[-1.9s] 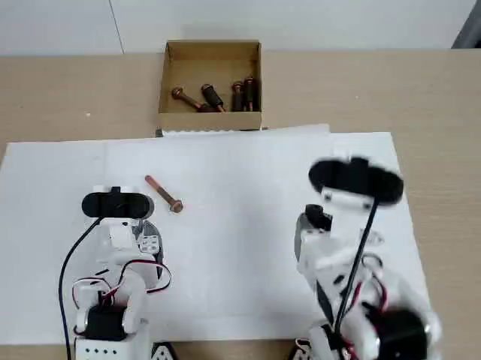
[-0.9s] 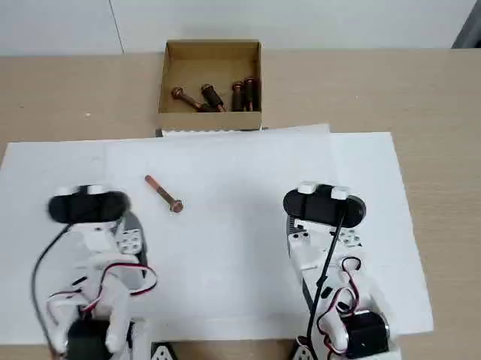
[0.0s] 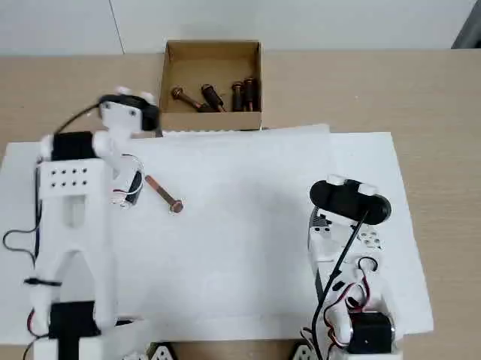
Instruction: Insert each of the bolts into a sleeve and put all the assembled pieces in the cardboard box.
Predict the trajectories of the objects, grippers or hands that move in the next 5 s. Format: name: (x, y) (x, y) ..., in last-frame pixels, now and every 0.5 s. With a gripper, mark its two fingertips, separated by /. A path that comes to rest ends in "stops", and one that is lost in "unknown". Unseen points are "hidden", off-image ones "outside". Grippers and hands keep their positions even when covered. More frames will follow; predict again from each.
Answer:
copper-coloured bolt: (165, 194) (165, 194) (165, 194) (165, 194) (165, 194) (165, 194) (156, 187) (139, 182) (120, 198) (122, 205) (122, 207)
left gripper: (123, 193)/(129, 196) (135, 187)/(142, 191) (138, 191)/(155, 183) (141, 196)/(169, 179) (148, 202)/(175, 188) (155, 206)/(178, 196) (154, 196)/(165, 188) (146, 188)/(148, 178) (126, 204)/(128, 192) (119, 216)/(136, 192) (112, 217)/(142, 197)
right gripper: (318, 203)/(335, 207) (331, 202)/(348, 207) (343, 202)/(359, 208) (352, 202)/(368, 209) stops

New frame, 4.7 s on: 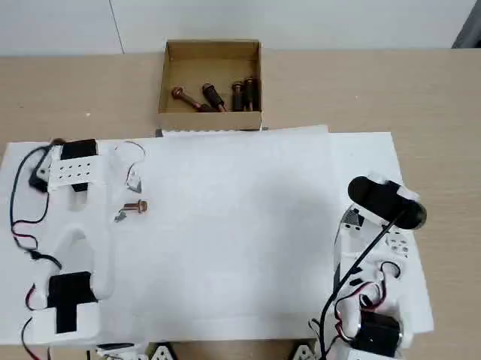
copper-coloured bolt: (122, 207) (122, 207) (122, 207) (122, 207) (122, 207) (122, 207) (122, 207) (122, 205) (122, 198) stops
left gripper: (116, 221)/(140, 192) (109, 214)/(144, 200) (98, 217)/(109, 214) (96, 204)/(107, 214) (103, 197)/(105, 215) (112, 196)/(111, 219) (119, 195)/(118, 223) (131, 195)/(130, 218) (136, 190)/(136, 205) (136, 189)/(136, 200) (133, 189)/(133, 201)

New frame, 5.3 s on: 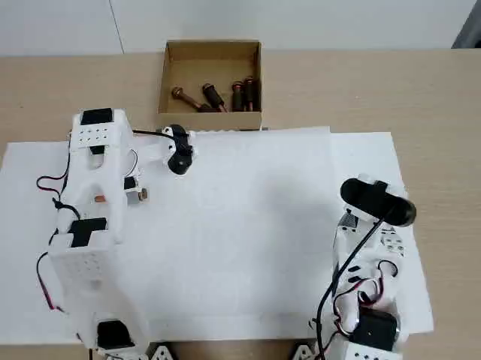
copper-coloured bolt: (122, 196) (122, 190) (141, 179) (159, 168) (163, 168) (155, 175) (148, 182) (161, 184) (194, 183) (205, 187) (212, 192)
black sleeve: hidden hidden hidden (307, 200) (295, 202) (275, 205) (254, 207) (236, 213) (234, 218) (234, 218) (239, 216)
left gripper: (133, 190)/(134, 202) (132, 182)/(134, 193) (146, 173)/(152, 181) (160, 163)/(169, 169) (158, 163)/(170, 166) (146, 169)/(159, 169) (134, 175)/(147, 173) (143, 176)/(156, 173) (175, 175)/(190, 172) (187, 178)/(203, 176) (194, 181)/(210, 179)
right gripper: (349, 205)/(365, 210) (349, 205)/(365, 210) (328, 203)/(345, 205) (307, 202)/(325, 201) (286, 203)/(303, 199) (266, 207)/(282, 200) (246, 211)/(260, 201) (228, 217)/(242, 205) (227, 222)/(239, 210) (227, 222)/(239, 210) (232, 220)/(244, 207)

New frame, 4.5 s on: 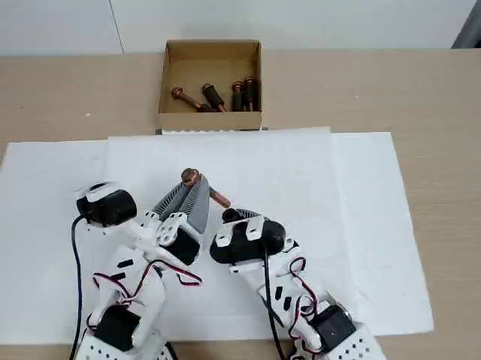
copper-coloured bolt: (205, 187) (212, 192) (218, 195) (219, 195) (219, 193) (219, 193) (215, 191) (222, 196) (229, 206) (238, 214) (244, 214)
black sleeve: (234, 218) (239, 216) (243, 214) stops
left gripper: (187, 178)/(203, 176) (194, 181)/(210, 179) (200, 184)/(216, 182) (200, 184)/(216, 181) (201, 182)/(216, 180) (202, 181)/(217, 179) (196, 179)/(212, 176) (204, 184)/(220, 183) (213, 194)/(228, 193) (222, 205)/(236, 205) (225, 204)/(244, 212)
right gripper: (227, 222)/(239, 210) (232, 220)/(244, 207) (235, 218)/(247, 205) (236, 218)/(248, 205) (236, 218)/(248, 205) (236, 218)/(248, 205) (235, 218)/(247, 205) (235, 218)/(247, 205) (235, 216)/(246, 203) (233, 214)/(245, 200) (234, 212)/(248, 197)

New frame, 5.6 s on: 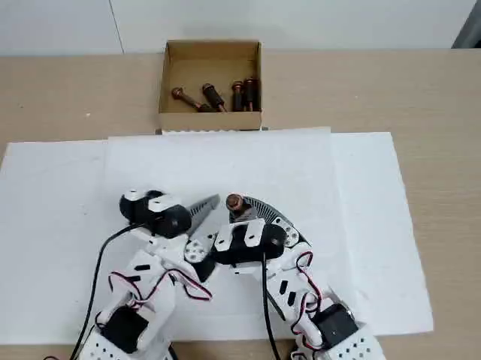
copper-coloured bolt: (243, 215) (243, 215) (278, 202) (303, 194) (310, 170) (298, 110) (272, 72) hidden hidden hidden hidden
black sleeve: (244, 213) (244, 213) hidden hidden hidden (299, 112) hidden hidden hidden hidden hidden
left gripper: (218, 196)/(254, 210) (202, 187)/(232, 194) (153, 184)/(170, 186) (125, 186)/(134, 184) (129, 191)/(136, 191) stops
right gripper: (232, 212)/(246, 198) (232, 212)/(246, 198) (267, 201)/(283, 193) (293, 194)/(311, 191) (299, 168)/(318, 167) (288, 109)/(307, 108) (264, 70)/(281, 69) (251, 68)/(267, 66) (247, 59)/(264, 58) (246, 58)/(262, 56) (221, 59)/(241, 54)

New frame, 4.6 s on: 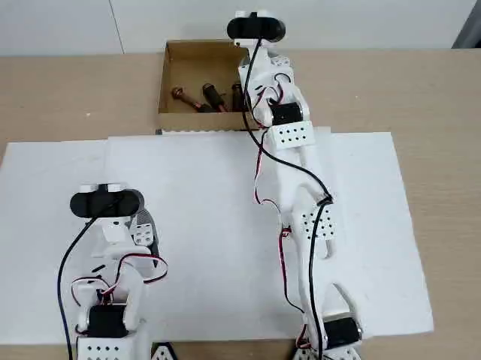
right gripper: (246, 58)/(262, 56) (214, 59)/(236, 54) (209, 39)/(232, 35) (248, 27)/(270, 23) (340, 13)/(362, 13) (358, 67)/(378, 69) (342, 137)/(358, 139) (327, 184)/(340, 185) (317, 212)/(327, 214) (315, 215)/(323, 216) (314, 215)/(322, 216)

